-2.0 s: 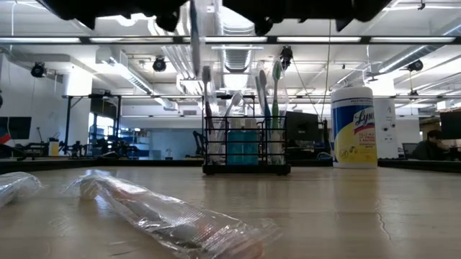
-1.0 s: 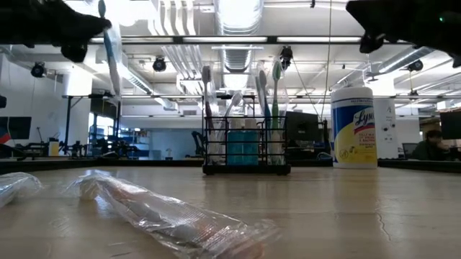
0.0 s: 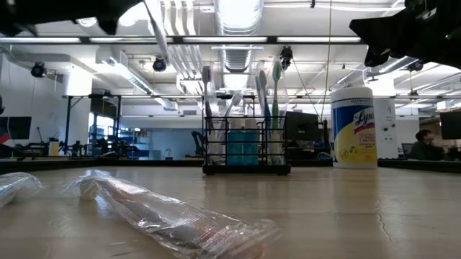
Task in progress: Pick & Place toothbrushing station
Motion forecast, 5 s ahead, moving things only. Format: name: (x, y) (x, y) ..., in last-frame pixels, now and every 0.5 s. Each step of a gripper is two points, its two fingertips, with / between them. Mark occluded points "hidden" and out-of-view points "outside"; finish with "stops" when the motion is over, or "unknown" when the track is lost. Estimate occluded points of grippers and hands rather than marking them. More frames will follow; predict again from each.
wrapped blue toothbrush: (154, 20) (211, 59) (223, 87) (224, 112) (223, 118) stops
robot's left gripper: (155, 7)/(155, 7) (211, 39)/(211, 38) (222, 59)/(222, 59) (228, 82)/(229, 81) (225, 97)/(226, 97) (225, 91)/(227, 86) (192, 52)/(189, 40) (141, 53)/(140, 52) (124, 68)/(124, 68) stops
robot's right gripper: (349, 24)/(349, 24) (349, 26)/(349, 26) (348, 28)/(348, 28) (348, 28)/(348, 28) (348, 28)/(348, 28) (348, 28)/(348, 28) (348, 29)/(348, 29) (347, 32)/(347, 32) (339, 58)/(339, 58) (312, 40)/(312, 40) (221, 15)/(221, 15)

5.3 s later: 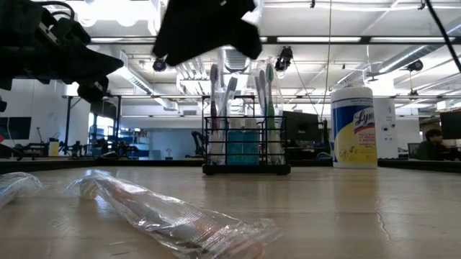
wrapped orange toothbrush: (173, 216) (173, 216) (171, 216) (175, 211) (183, 185) (180, 155) hidden hidden hidden (383, 34) (382, 37)
robot's left gripper: (121, 70)/(121, 69) (118, 84)/(117, 83) (118, 84)/(117, 83) (118, 84)/(117, 84) (118, 84)/(117, 84) (118, 85)/(117, 85) (120, 80)/(119, 79) (123, 63)/(123, 63) (129, 68)/(129, 68) stops
robot's right gripper: (159, 55)/(168, 63) (104, 139)/(145, 147) (107, 164)/(155, 170) (97, 199)/(147, 200) (129, 192)/(132, 192) (123, 87)/(125, 89) outside outside outside (376, 6)/(375, 7) (373, 18)/(372, 19)

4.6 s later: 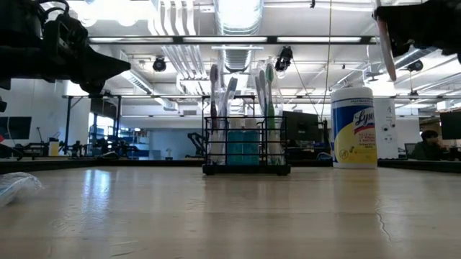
wrapped orange toothbrush: (383, 34) (382, 37) (381, 33) (354, 22) (321, 11) (291, 13) (261, 19) (262, 22) (262, 24) (257, 20) (251, 15)
robot's left gripper: (129, 72)/(129, 71) (129, 72)/(129, 72) (129, 72)/(129, 71) (130, 63)/(130, 63) (133, 27)/(133, 26) (177, 2)/outside (224, 6)/outside (242, 5)/outside (246, 5)/outside outside outside
robot's right gripper: (375, 11)/(374, 12) (373, 18)/(372, 19) (370, 20)/(369, 21) (357, 8)/(356, 9) outside outside outside/(250, 0) (250, 4)/(250, 4) (249, 6)/(249, 6) (249, 9)/(249, 9) outside

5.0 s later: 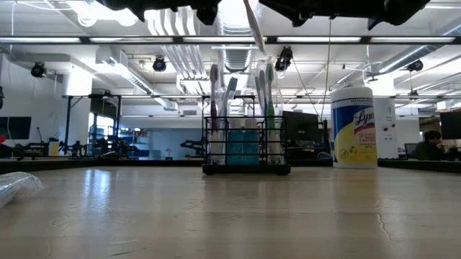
wrapped orange toothbrush: (251, 15) (221, 23) (197, 49) (204, 73) (210, 98) (215, 117) stops
robot's left gripper: outside outside (191, 23)/(191, 23) (208, 47)/(208, 46) (216, 74)/(216, 74) (221, 95)/(221, 95) (218, 93)/(218, 91) (211, 80)/(212, 72) (167, 31)/(164, 19) (137, 46)/(137, 46) (132, 77)/(132, 76)
robot's right gripper: outside outside (325, 7)/(325, 8) (330, 19)/(330, 19) (329, 20)/(329, 20) (329, 21)/(329, 21) (329, 22)/(329, 22) stops

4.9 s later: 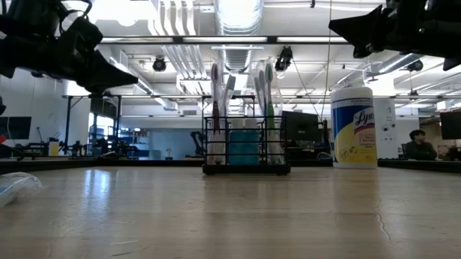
wrapped light blue toothbrush: (13, 188) (13, 188) (13, 188) (13, 188) (13, 188) (13, 188) (15, 190) (44, 184) (108, 163) hidden hidden
robot's left gripper: (133, 74)/(133, 74) (130, 76)/(130, 76) (128, 74)/(128, 74) (125, 58)/(125, 58) (118, 61)/(117, 60) (117, 60)/(117, 60) (117, 61)/(117, 61) (117, 63)/(117, 63) (117, 65)/(116, 64) (116, 67)/(116, 66) (113, 64)/(112, 63)
robot's right gripper: (328, 25)/(328, 25) (319, 21)/(319, 22) (238, 40)/(238, 40) (156, 34)/(162, 39) outside/(103, 27) (23, 68)/(77, 95) outside/(56, 197) (34, 222)/(78, 221) (48, 149)/(51, 150) outside outside

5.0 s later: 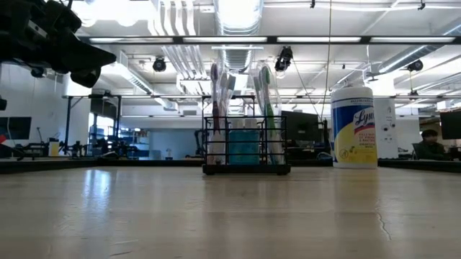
wrapped light blue toothbrush: hidden hidden hidden (441, 4) (421, 19) (396, 38) (390, 45) (388, 49) (386, 53) (367, 29) (329, 12)
robot's left gripper: (113, 64)/(112, 63) (114, 61)/(113, 61) (114, 57)/(114, 57) (115, 57)/(114, 56) (116, 49)/(116, 48) (117, 49)/(117, 48) (117, 49)/(117, 49) (117, 50)/(117, 49) (117, 51)/(117, 50) (119, 53)/(118, 52) (130, 27)/(129, 26)
robot's right gripper: outside outside outside outside outside (373, 22)/(373, 22) (370, 33)/(370, 33) (372, 27)/(372, 28) (370, 30)/(369, 30) (351, 23)/(351, 23) outside

